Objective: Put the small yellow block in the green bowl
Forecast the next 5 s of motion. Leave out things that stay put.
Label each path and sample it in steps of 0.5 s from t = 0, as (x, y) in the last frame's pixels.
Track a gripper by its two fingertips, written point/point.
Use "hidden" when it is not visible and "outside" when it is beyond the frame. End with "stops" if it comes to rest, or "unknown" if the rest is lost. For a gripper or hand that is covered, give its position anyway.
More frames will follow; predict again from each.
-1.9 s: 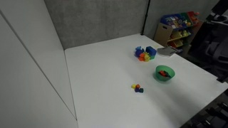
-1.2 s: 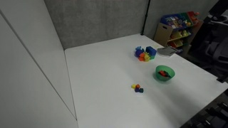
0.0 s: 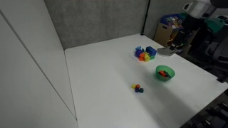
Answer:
small yellow block: (134, 86) (134, 86) (134, 86) (134, 86) (134, 86) (134, 86) (134, 86) (134, 86) (134, 86) (134, 85) (137, 78)
gripper: (178, 46)/(172, 50) (166, 55)/(160, 60) (156, 64)/(150, 70) (150, 73)/(145, 80) (146, 78)/(142, 85) (141, 80)/(138, 88) (138, 81)/(133, 88) (137, 81)/(132, 88) (135, 84)/(133, 87) (135, 82)/(134, 84) (138, 76)/(136, 77)

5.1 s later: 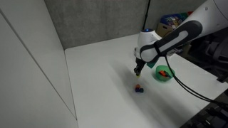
small yellow block: (138, 75) (148, 65) (157, 63) (164, 66) (166, 71) (166, 74) stops
gripper: (140, 73)/(138, 75) (149, 64)/(147, 65) (159, 60)/(157, 61) (167, 65)/(164, 66) (168, 70)/(165, 72) (167, 73)/(165, 74) (168, 71)/(163, 73) (169, 66)/(162, 70) (173, 60)/(165, 64) (178, 54)/(170, 57) (188, 44)/(178, 48)

